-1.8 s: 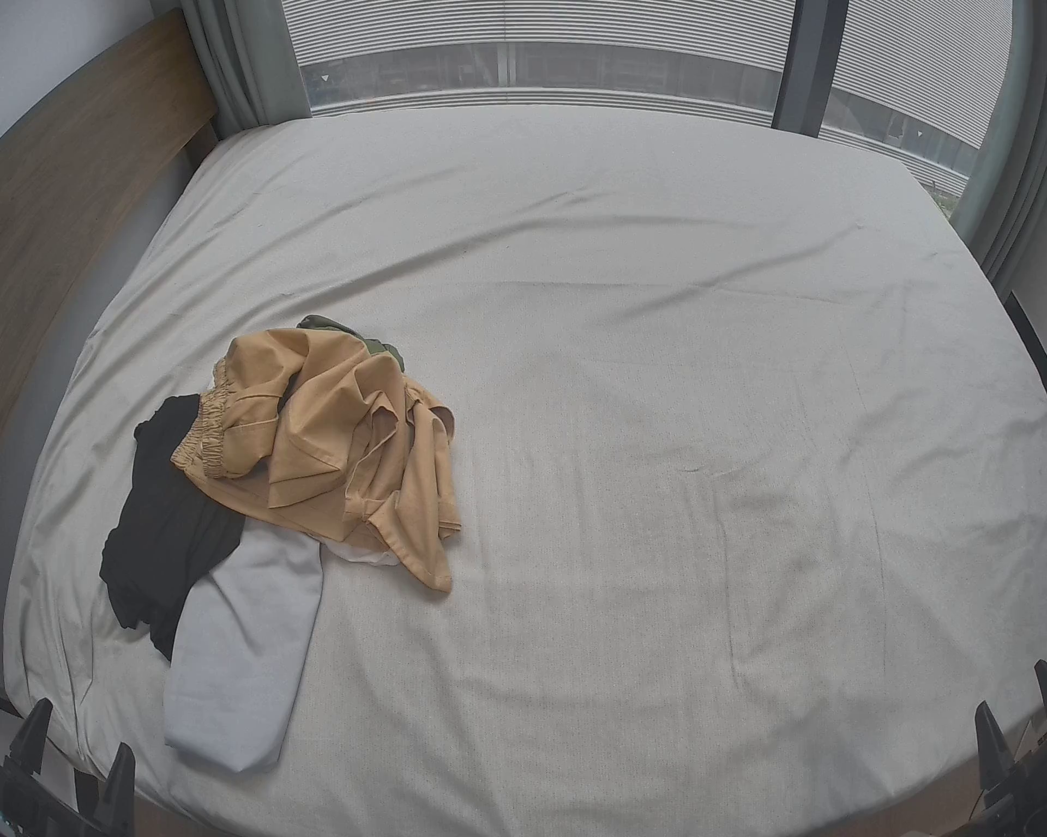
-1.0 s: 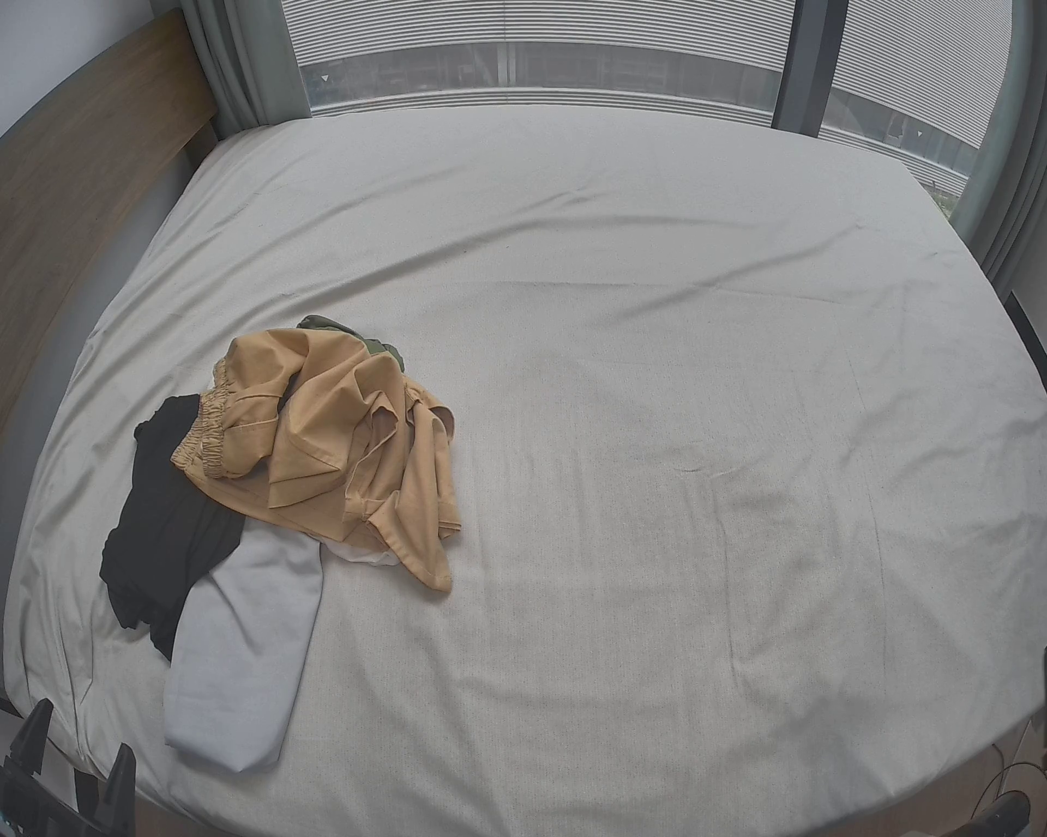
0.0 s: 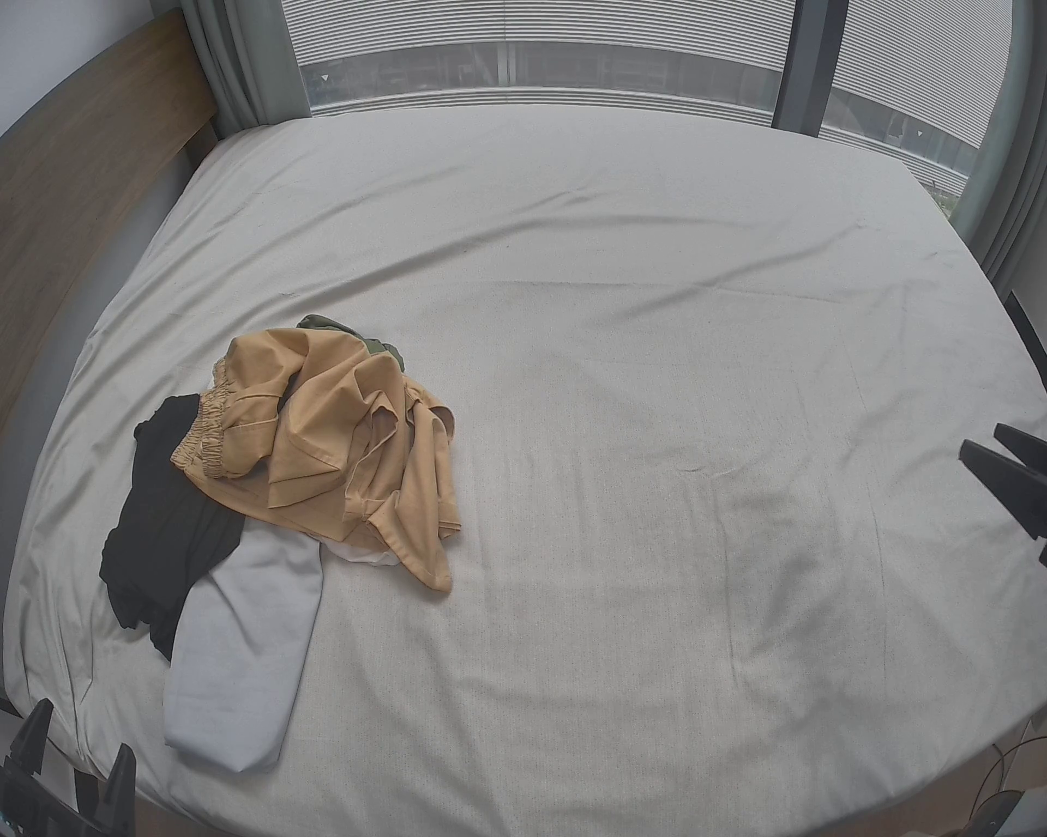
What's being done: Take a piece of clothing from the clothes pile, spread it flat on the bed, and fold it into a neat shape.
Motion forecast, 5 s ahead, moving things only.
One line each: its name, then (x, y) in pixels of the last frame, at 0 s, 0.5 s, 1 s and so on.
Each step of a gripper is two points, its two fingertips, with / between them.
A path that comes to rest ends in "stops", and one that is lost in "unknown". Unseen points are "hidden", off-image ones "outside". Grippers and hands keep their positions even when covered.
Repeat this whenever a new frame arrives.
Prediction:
robot's right gripper: (960, 437)/(994, 422) (831, 419)/(883, 416) (670, 419)/(745, 418) (555, 456)/(640, 450) (481, 486)/(566, 477) (430, 513)/(512, 505) (409, 551)/(487, 541) (389, 555)/(464, 546) (418, 549)/(441, 546) (460, 539)/(464, 538) (495, 538)/(500, 537)

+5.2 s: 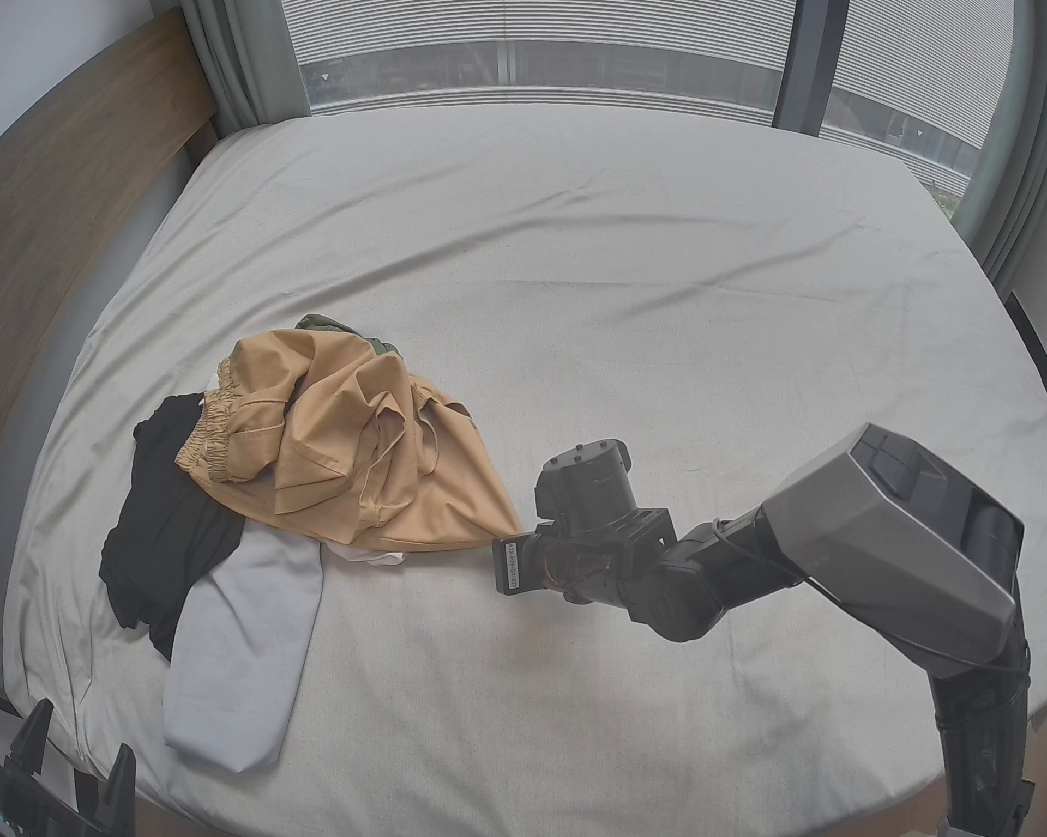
tan shorts: (342, 446) (363, 463) (384, 489) (410, 519) (441, 551) (475, 583) (507, 609) (532, 623) (554, 630) (576, 636) (585, 638)
robot's right gripper: (506, 544)/(510, 543) (528, 573)/(532, 572) (539, 625)/(544, 624) (573, 665)/(578, 663) (606, 699)/(610, 697) (643, 738)/(648, 735) (681, 758)/(686, 756) (720, 750)/(724, 748) (755, 717)/(759, 715) (780, 696)/(784, 695) (787, 681)/(790, 680)

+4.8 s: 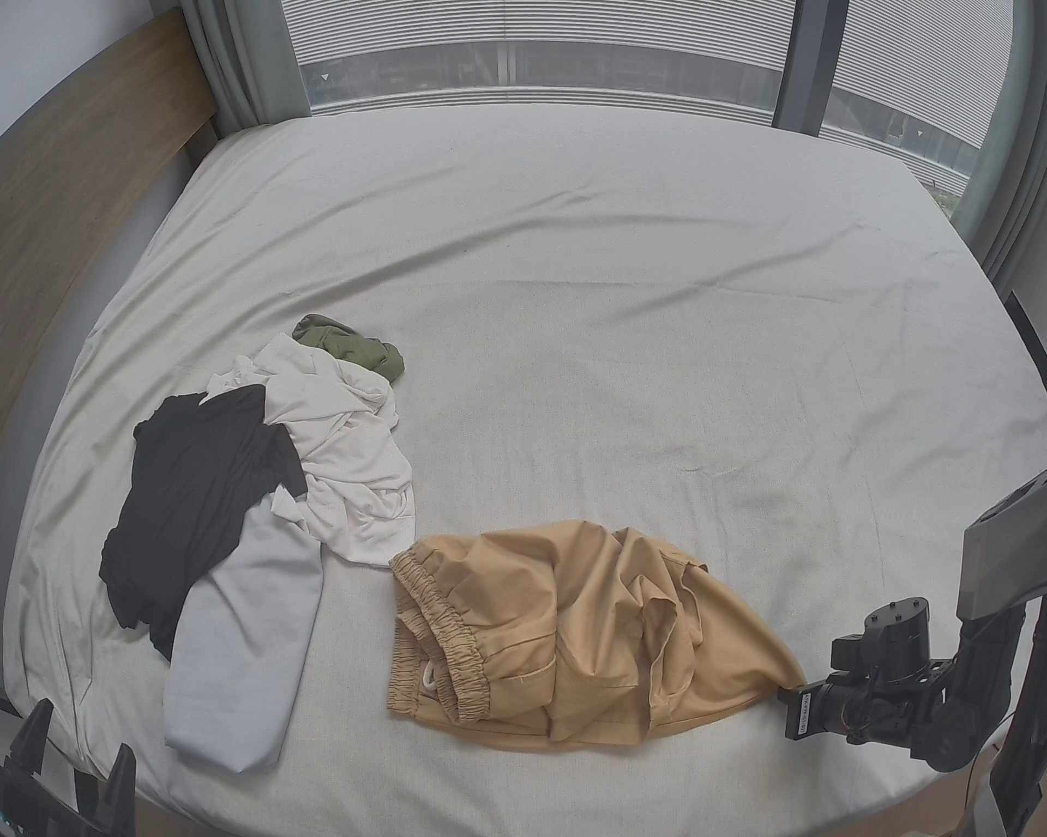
robot's right gripper: (783, 686)/(787, 685) (794, 677)/(798, 676) (797, 678)/(800, 677) (777, 628)/(840, 618) (754, 537)/(811, 514) (680, 525)/(729, 494) (658, 640)/(699, 587) (635, 678)/(679, 635) (639, 665)/(684, 632) (647, 637)/(692, 605) (619, 663)/(665, 625)

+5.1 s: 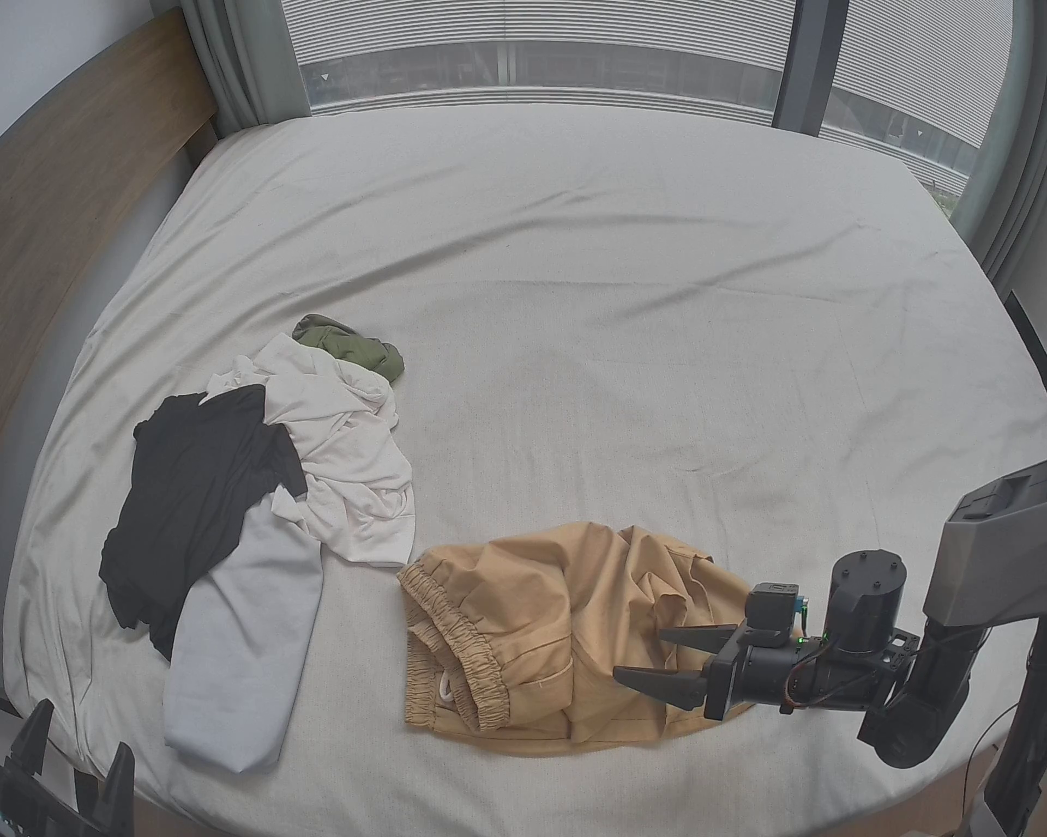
robot's right gripper: (616, 666)/(662, 630) (628, 649)/(676, 621) (624, 627)/(674, 602) (656, 606)/(658, 605) (674, 593)/(676, 592) (654, 604)/(686, 591) (640, 599)/(688, 581) (665, 591)/(667, 590) (683, 594)/(685, 594) (724, 565)/(726, 565) (760, 533)/(761, 533)

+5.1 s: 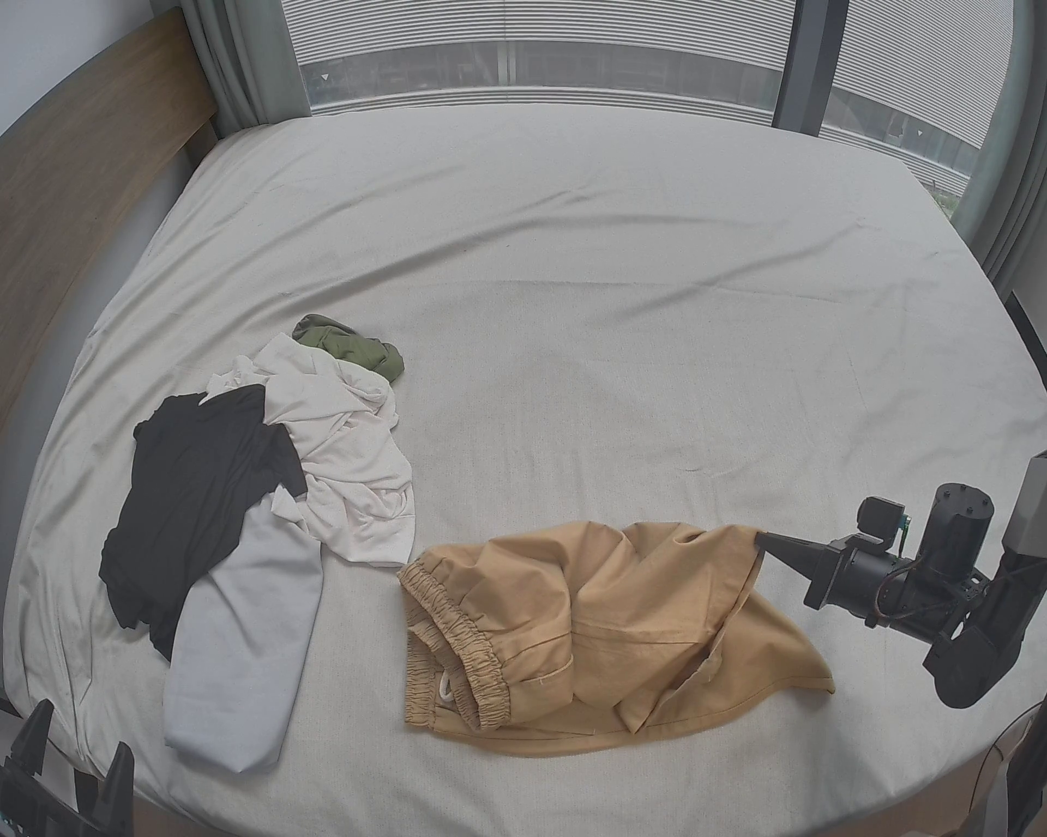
robot's right gripper: (760, 534)/(761, 534) (754, 546)/(756, 546) (754, 539)/(766, 537) (706, 574)/(747, 554) (693, 597)/(740, 573) (655, 654)/(706, 621) (657, 700)/(709, 670) (666, 689)/(718, 660) (655, 674)/(709, 644) (619, 673)/(674, 640) (598, 640)/(655, 607)

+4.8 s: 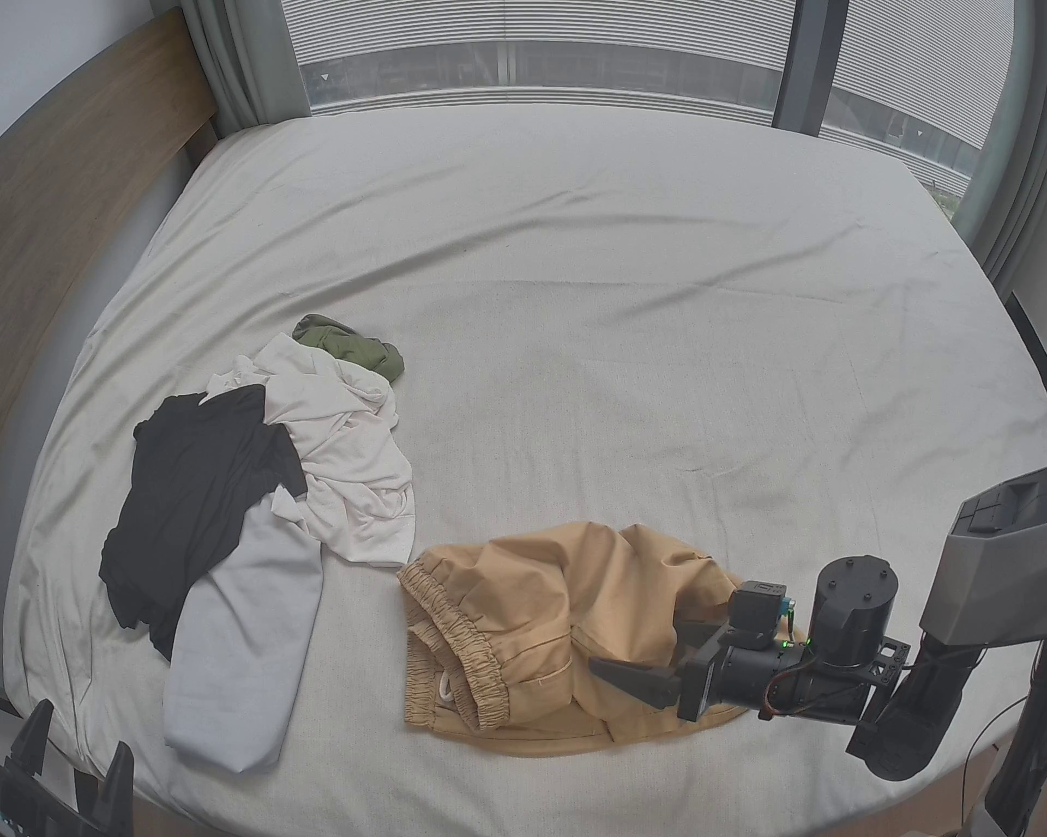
robot's right gripper: (592, 652)/(648, 615) (631, 666)/(686, 637) (616, 677)/(669, 651) (602, 672)/(648, 654) (642, 677)/(671, 661) (645, 659)/(666, 644) (559, 666)/(591, 647) (565, 697)/(604, 673) (580, 711)/(624, 685) (594, 718)/(636, 689) (617, 728)/(651, 694)

